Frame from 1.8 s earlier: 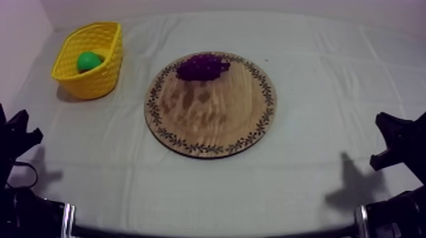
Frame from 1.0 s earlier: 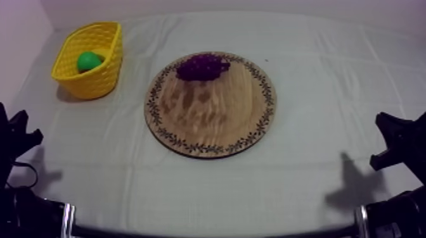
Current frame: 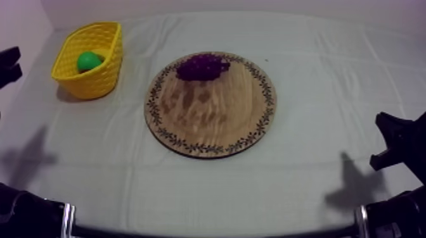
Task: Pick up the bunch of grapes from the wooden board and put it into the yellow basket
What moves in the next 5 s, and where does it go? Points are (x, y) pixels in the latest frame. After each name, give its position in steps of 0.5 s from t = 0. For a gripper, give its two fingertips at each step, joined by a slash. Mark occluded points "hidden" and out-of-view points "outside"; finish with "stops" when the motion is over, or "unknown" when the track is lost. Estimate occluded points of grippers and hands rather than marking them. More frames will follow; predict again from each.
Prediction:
robot's left gripper: (20, 54)/(20, 54) (55, 10)/(55, 10) outside (178, 4)/(178, 4) (192, 32)/(192, 32) (182, 40)/(191, 49) (163, 38)/(190, 68) (174, 41)/(197, 70) (187, 55)/(207, 84) (193, 60)/(214, 88) (197, 63)/(213, 83)

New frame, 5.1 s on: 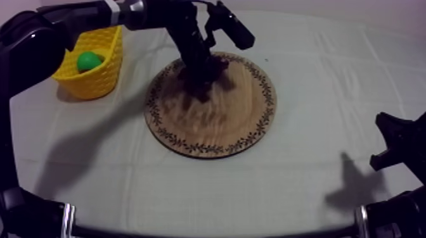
purple bunch of grapes: (202, 68) (177, 57) (152, 46) (123, 36) (92, 28) (87, 33) (97, 46) (98, 60) (97, 65) stops
robot's left gripper: (198, 63)/(212, 81) (198, 61)/(211, 76) (166, 37)/(179, 51) (88, 37)/(105, 47) (67, 14)/(85, 16) (85, 38)/(102, 40) (86, 41)/(104, 43) (78, 36)/(109, 37) (65, 15)/(69, 14) (20, 27)/(20, 27) (16, 71)/(16, 71)

